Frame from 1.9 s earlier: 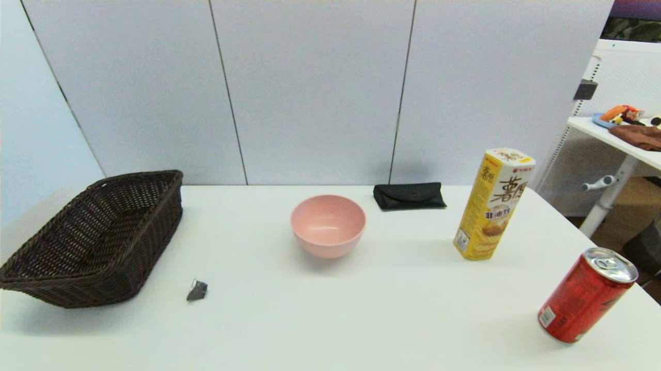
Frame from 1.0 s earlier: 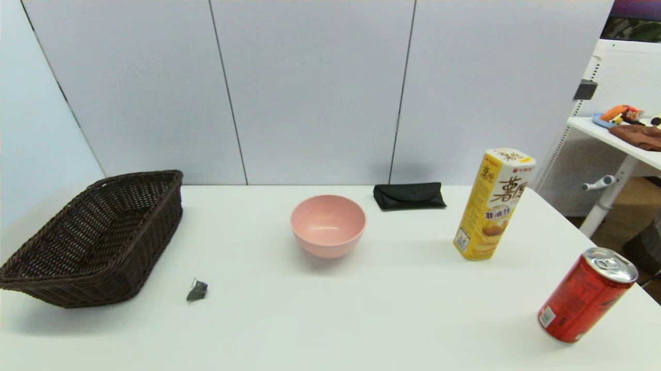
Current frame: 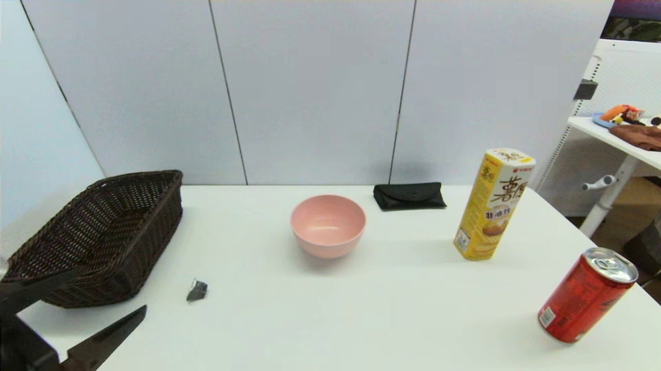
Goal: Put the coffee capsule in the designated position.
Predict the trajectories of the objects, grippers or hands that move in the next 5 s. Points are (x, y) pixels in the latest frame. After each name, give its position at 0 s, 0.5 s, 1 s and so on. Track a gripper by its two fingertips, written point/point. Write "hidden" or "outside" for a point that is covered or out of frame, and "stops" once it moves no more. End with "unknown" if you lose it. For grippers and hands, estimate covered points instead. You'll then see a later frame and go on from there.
robot's left gripper: (87, 267)/(146, 305) (152, 249)/(202, 281) (160, 263)/(214, 288) (174, 265)/(228, 282) (176, 271)/(230, 282) (173, 274)/(229, 281) (174, 278)/(229, 284) (175, 280)/(230, 286) (184, 281)/(220, 285) (196, 282)/(207, 283) (201, 267)/(211, 267)

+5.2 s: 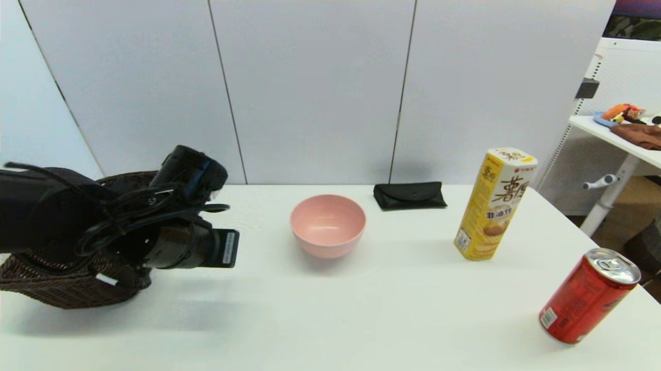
robot's left gripper: (218, 249)/(229, 250) (309, 193)/(320, 195) (394, 171)/(405, 173) (404, 203)/(414, 207) (395, 213)/(404, 217) (385, 206)/(414, 219) (379, 162)/(424, 187) (233, 140)/(282, 171) (16, 243)/(99, 260) outside/(81, 370) outside

